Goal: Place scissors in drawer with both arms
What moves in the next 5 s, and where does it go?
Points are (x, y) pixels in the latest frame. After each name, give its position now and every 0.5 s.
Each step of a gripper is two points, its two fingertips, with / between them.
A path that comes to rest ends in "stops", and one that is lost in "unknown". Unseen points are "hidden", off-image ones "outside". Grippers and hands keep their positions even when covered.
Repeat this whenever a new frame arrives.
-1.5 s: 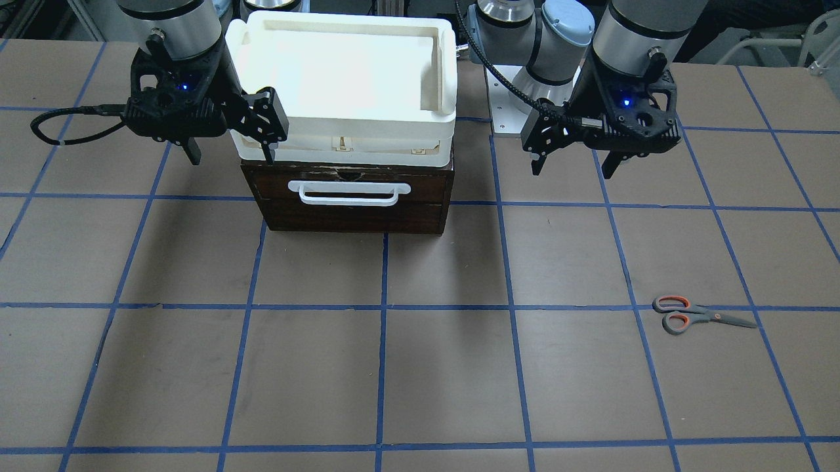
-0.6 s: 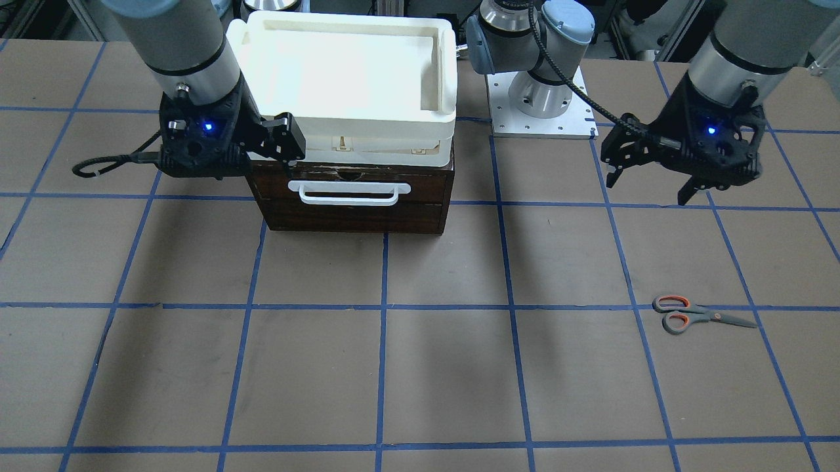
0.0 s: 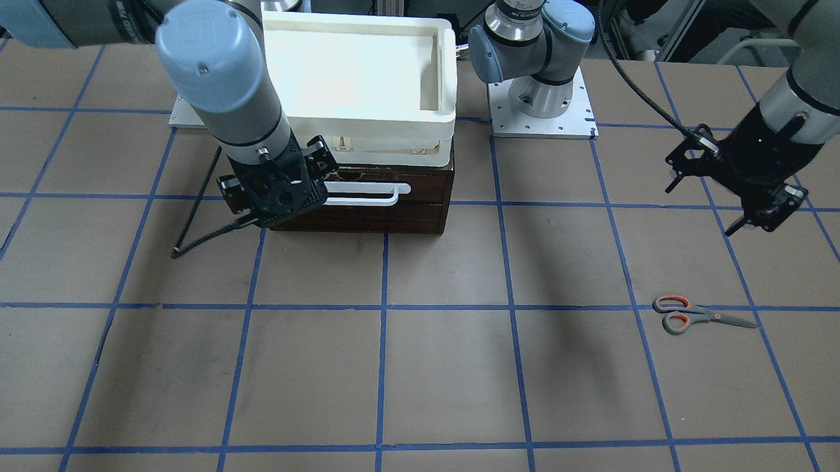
wooden drawer with white handle: (349, 170) (349, 170) (349, 170) (349, 170) (349, 170) (349, 170) (349, 170) (349, 173) (348, 181) (347, 189) (346, 197)
robot's left gripper: (727, 238)/(676, 198) (735, 285)/(708, 238) (728, 320)/(720, 276) (721, 336)/(716, 295) (708, 331)/(702, 294) (710, 325)/(704, 292) (708, 326)/(702, 296) (700, 325)/(694, 296) (694, 325)/(689, 299) (695, 321)/(691, 304) (709, 323)/(704, 306)
robot's right gripper: (321, 181)/(270, 207) (332, 176)/(304, 221) (338, 187)/(324, 237) (339, 196)/(337, 247) (337, 190)/(338, 241) (339, 186)/(339, 231) (340, 189)/(339, 228) (338, 200)/(339, 233) (337, 217)/(339, 249) (335, 235)/(337, 266) (329, 249)/(332, 280)

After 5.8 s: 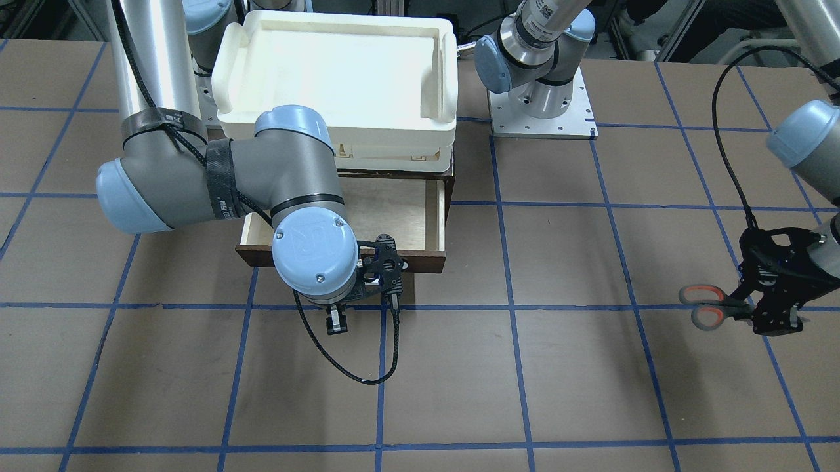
orange-handled scissors: (727, 308) (717, 296) (706, 283) (683, 272) (617, 265) (577, 256) (535, 248) (490, 240) (446, 232) (397, 238) (364, 240)
wooden drawer with white handle: (345, 212) (344, 220) (343, 228) stops
robot's left gripper: (737, 319)/(732, 300) (740, 306)/(734, 285) (731, 293)/(725, 271) (702, 286)/(695, 264) (629, 276)/(622, 254) (575, 265)/(569, 243) (551, 257)/(545, 235) (497, 246)/(492, 225) (431, 240)/(428, 220) (381, 250)/(379, 230) (356, 242)/(355, 223)
robot's right gripper: (328, 272)/(332, 302) (326, 284)/(330, 313) (324, 292)/(328, 321) (325, 299)/(330, 326) (324, 301)/(330, 329) (322, 283)/(331, 336) (307, 269)/(314, 327) (274, 229)/(258, 290) (254, 179)/(205, 225) (265, 176)/(200, 198) (269, 179)/(202, 183)

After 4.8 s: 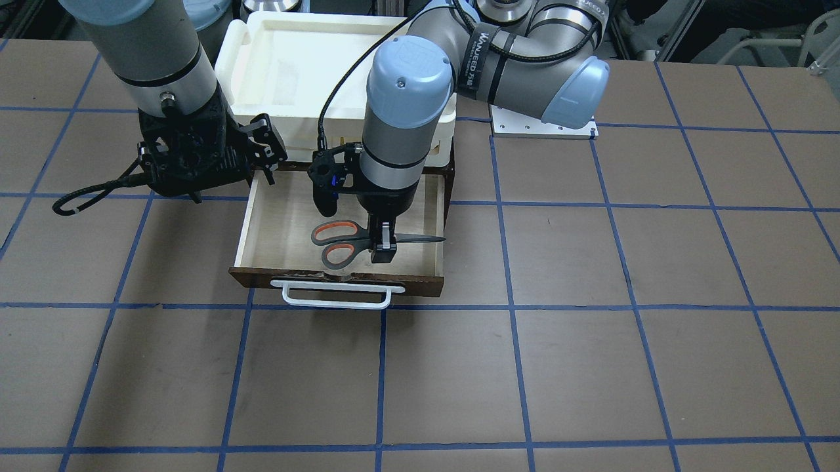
orange-handled scissors: (365, 241) (361, 237) (356, 233) (352, 228) (352, 232) stops
robot's left gripper: (363, 247)/(362, 228) (355, 238)/(355, 219) (355, 238)/(355, 220) (359, 235)/(358, 217) (359, 240)/(358, 207) (374, 244)/(370, 203) (472, 253)/(454, 209) (578, 242)/(537, 201) (606, 207)/(548, 188) (613, 178)/(555, 175) (610, 174)/(553, 174)
robot's right gripper: (268, 180)/(201, 188) (272, 172)/(205, 174) (271, 156)/(205, 159) (270, 150)/(203, 152) (267, 152)/(200, 153) (252, 157)/(184, 157) (250, 158)/(182, 157) (275, 154)/(208, 152) stops

